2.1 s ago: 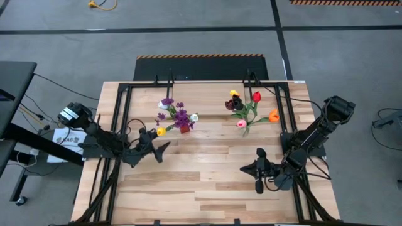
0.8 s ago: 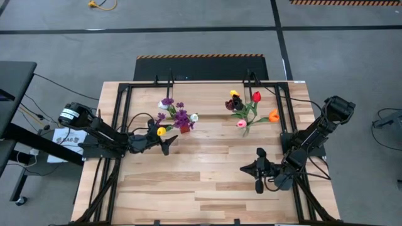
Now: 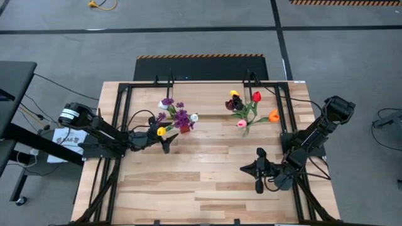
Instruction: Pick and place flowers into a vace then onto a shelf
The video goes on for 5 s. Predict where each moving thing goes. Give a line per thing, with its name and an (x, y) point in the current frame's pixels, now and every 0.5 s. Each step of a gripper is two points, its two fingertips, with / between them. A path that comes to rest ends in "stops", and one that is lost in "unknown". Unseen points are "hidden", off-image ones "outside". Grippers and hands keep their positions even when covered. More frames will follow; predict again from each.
red vase with purple flower bouquet: (178, 118) (179, 118) (180, 118) (180, 118) (182, 118) (183, 118) (183, 118) (183, 118) (184, 118) (176, 114) (170, 105)
robot's left gripper: (173, 123)/(178, 133) (175, 123)/(181, 133) (180, 124)/(186, 134) (179, 121)/(186, 131) (181, 119)/(189, 128) (182, 117)/(189, 126) (186, 116)/(193, 126) (186, 117)/(191, 123) (187, 118)/(190, 122) (185, 116)/(188, 120) (175, 99)/(179, 102)

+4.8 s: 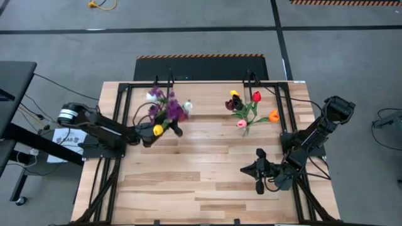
red vase with purple flower bouquet: (170, 110) (169, 97) (171, 97) (175, 100) (183, 104) (189, 99) (189, 93) (189, 87) stops
robot's left gripper: (178, 107)/(182, 111) (178, 98)/(182, 101) (185, 98)/(188, 102) (177, 98)/(181, 100) (186, 101)/(191, 103) (189, 97)/(195, 98) (187, 91)/(192, 91) (187, 91)/(192, 92) (186, 91)/(191, 91) (186, 91)/(192, 91) (185, 92)/(194, 92)
robot's right gripper: (240, 170)/(240, 170) (240, 170)/(240, 170) (240, 170)/(240, 170) (240, 170)/(240, 170) (240, 170)/(240, 170) (241, 174)/(241, 174) (242, 178)/(242, 178) stops

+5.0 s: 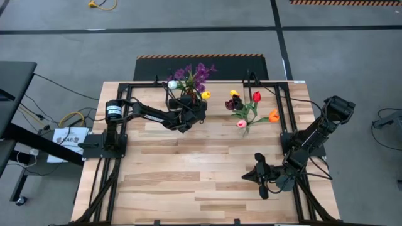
robot's left gripper: (185, 92)/(194, 92) (188, 95)/(197, 96) (188, 96)/(197, 98) (187, 98)/(196, 100) (186, 99)/(196, 101) (188, 105)/(198, 108) (194, 126)/(202, 132) (192, 164)/(193, 177) (168, 169)/(160, 181) (158, 163)/(152, 176) (158, 163)/(152, 175)
robot's right gripper: (242, 178)/(242, 178) (242, 178)/(242, 178) (242, 178)/(242, 178) (242, 178)/(242, 178) (242, 178)/(242, 178) (243, 178)/(243, 178) (243, 181)/(243, 181) (240, 170)/(240, 170) (247, 165)/(247, 165) (244, 156)/(244, 156) (242, 156)/(244, 152)

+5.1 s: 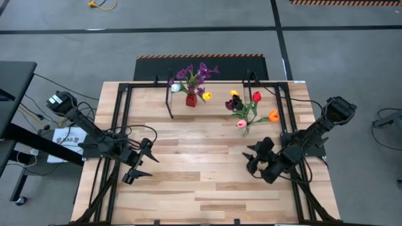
robot's right gripper: (242, 154)/(246, 148) (245, 146)/(251, 140) (243, 158)/(246, 149) (257, 175)/(256, 165) (238, 209)/(230, 199) (264, 191)/(257, 181) (256, 161)/(254, 151) (251, 149)/(252, 141) (246, 139)/(249, 133) (244, 135)/(251, 126) (244, 136)/(249, 128)

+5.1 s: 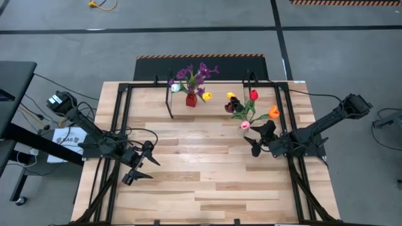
robot's right gripper: (244, 136)/(250, 128) (245, 132)/(252, 124) (244, 128)/(251, 119) (243, 124)/(251, 116) (243, 123)/(251, 115) (244, 122)/(251, 115) (244, 121)/(249, 116) (243, 123)/(248, 118) (243, 123)/(247, 118) (241, 123)/(246, 118) (238, 120)/(243, 115)

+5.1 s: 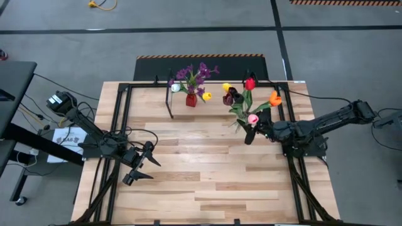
clear glass vase with tulips: (246, 105) (245, 90) (237, 84) (229, 78) (224, 74) (225, 73) (224, 75) stops
robot's right gripper: (238, 119)/(242, 113) (236, 106)/(241, 100) (226, 95)/(232, 90) (219, 92)/(225, 88) (219, 92)/(225, 88) (220, 90)/(227, 86) (218, 92)/(225, 89) stops

